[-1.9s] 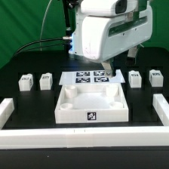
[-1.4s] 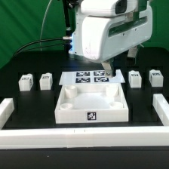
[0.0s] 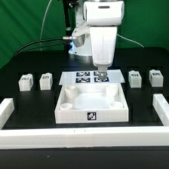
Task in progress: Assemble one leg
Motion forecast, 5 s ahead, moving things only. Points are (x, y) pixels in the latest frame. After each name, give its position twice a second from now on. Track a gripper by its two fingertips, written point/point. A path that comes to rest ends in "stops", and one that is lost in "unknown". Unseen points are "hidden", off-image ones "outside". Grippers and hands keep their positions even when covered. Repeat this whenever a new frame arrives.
white square tabletop: (92, 102) (92, 102) (92, 102) (92, 103) (93, 103) (93, 104) (103, 105) (118, 108) (121, 110) (124, 113) (125, 113)
gripper: (102, 76)/(101, 66) (90, 80)/(88, 69) (90, 91)/(89, 79) (90, 92)/(89, 82) (89, 88)/(89, 87) (89, 88)/(89, 87) (94, 89)/(94, 87) (114, 92)/(114, 91) (118, 96)/(117, 94) (119, 98)/(118, 96) (119, 103)/(118, 92)

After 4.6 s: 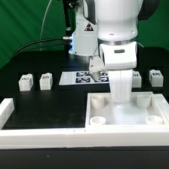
gripper: (119, 98)/(118, 96) (120, 104)/(117, 91) (120, 103)/(118, 90) (117, 82)/(117, 71) (113, 83)/(121, 72) (107, 80)/(127, 73) (120, 76)/(143, 72) (146, 71)/(167, 67) (146, 70)/(167, 66) (146, 67)/(167, 64) (147, 72)/(167, 69)

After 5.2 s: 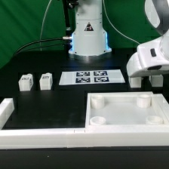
white table leg with tags: (156, 78) (156, 78) (156, 78) (156, 76) (155, 67) (155, 58) (154, 52) (153, 55) (150, 56) (144, 53) (149, 57)
gripper: (147, 75)/(167, 72) (148, 76)/outside (146, 79)/(167, 75) (152, 78)/(161, 76) (152, 73)/(161, 71) (148, 48)/(158, 47) (151, 51)/(161, 49) (149, 51)/(160, 50) (143, 49)/(155, 47) (138, 46)/(150, 44) (148, 49)/(161, 46)

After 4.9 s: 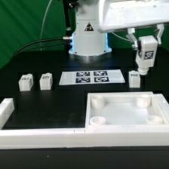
white table leg with tags: (146, 54) (162, 68) (158, 71) (153, 75) (153, 84) (156, 90) (158, 94) (158, 98) (158, 101) (157, 101) (155, 102)
gripper: (142, 48)/(155, 46) (157, 62)/outside (156, 66)/outside (146, 68)/(160, 66) (146, 79)/(161, 77) (149, 85)/(163, 82) (150, 88)/(165, 85) (152, 91)/(167, 88) (150, 96)/(165, 93) (149, 97)/(163, 94) (145, 95)/outside

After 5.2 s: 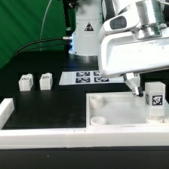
gripper: (143, 96)/outside (143, 93)/outside (142, 92)/outside (140, 92)/outside (141, 92)/outside (150, 90)/(164, 86) (150, 89)/(165, 86) (148, 89)/(164, 89) (150, 87)/(163, 91) (147, 86)/(167, 92) (142, 88)/outside

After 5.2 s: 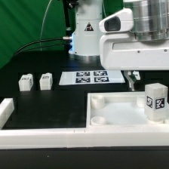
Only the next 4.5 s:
gripper: (140, 91)/outside (140, 99)/outside (144, 98)/outside (147, 97)/(163, 95) (147, 96)/(162, 98) (149, 95)/(159, 100) (152, 95)/(158, 101) (147, 92)/(165, 104) (141, 94)/outside (138, 98)/outside

